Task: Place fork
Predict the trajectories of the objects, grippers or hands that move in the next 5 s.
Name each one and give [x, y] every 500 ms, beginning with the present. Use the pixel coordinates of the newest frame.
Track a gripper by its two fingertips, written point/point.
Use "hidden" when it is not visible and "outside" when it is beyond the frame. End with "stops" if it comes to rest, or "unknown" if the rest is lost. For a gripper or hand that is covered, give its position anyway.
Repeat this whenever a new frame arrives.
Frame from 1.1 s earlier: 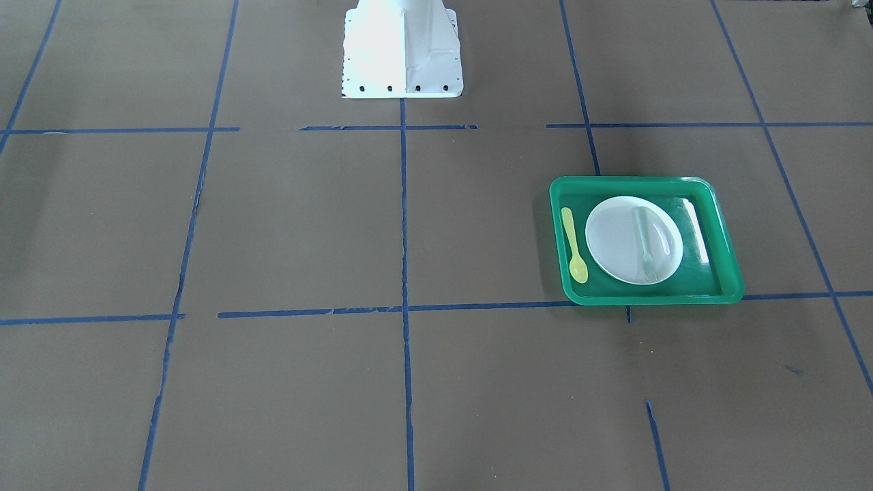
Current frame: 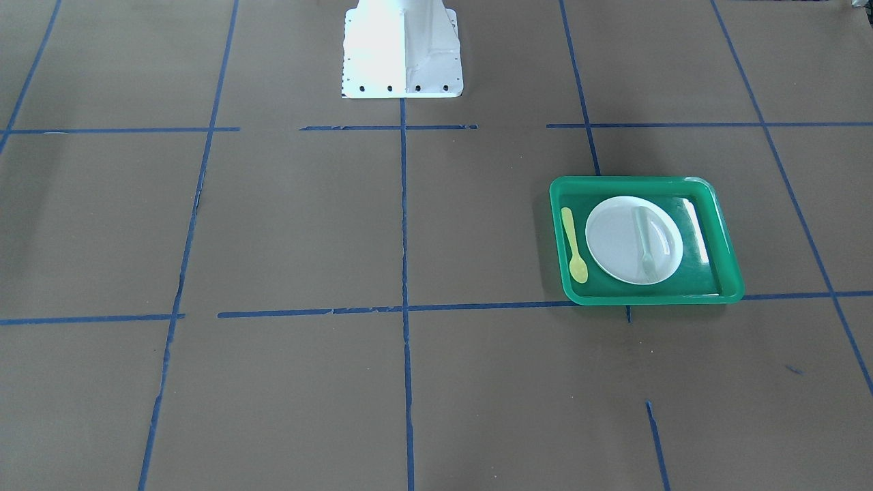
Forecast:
pale green plastic fork: [644, 241] [644, 241] [644, 241] [644, 241] [644, 241] [648, 239] [658, 233] [668, 227] [692, 230] [710, 236] [710, 238]
robot's left gripper: outside/[865, 176] [750, 190]/[701, 184] [673, 224]/[628, 221] [660, 233]/[620, 231] [654, 240]/[619, 238] [646, 241]/[626, 239] [643, 238]/[633, 237] [655, 213]/[646, 212] [697, 217]/[687, 216] [707, 230]/[698, 229] [706, 232]/[697, 232]

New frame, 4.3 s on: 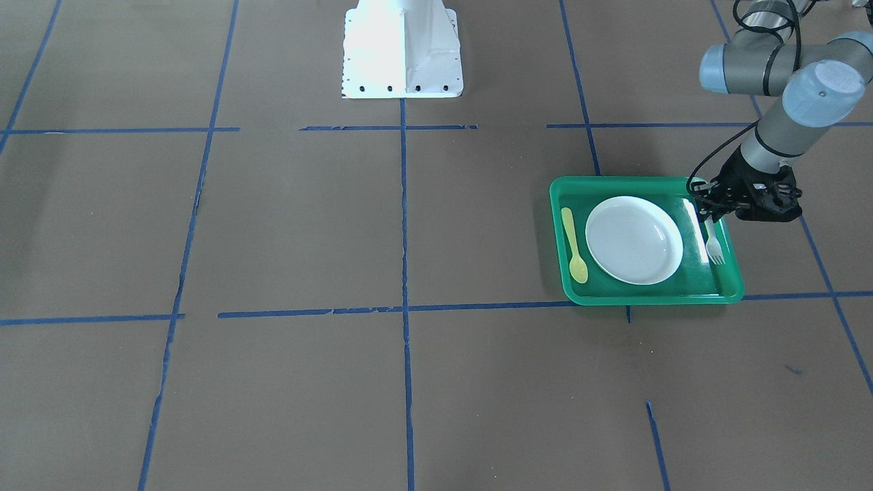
robot's left gripper: [707, 225]/[698, 224] [707, 232]/[697, 231] [705, 233]/[695, 232] [704, 234]/[694, 233] [716, 230]/[681, 226] [804, 229]/[749, 219] outside outside outside stops

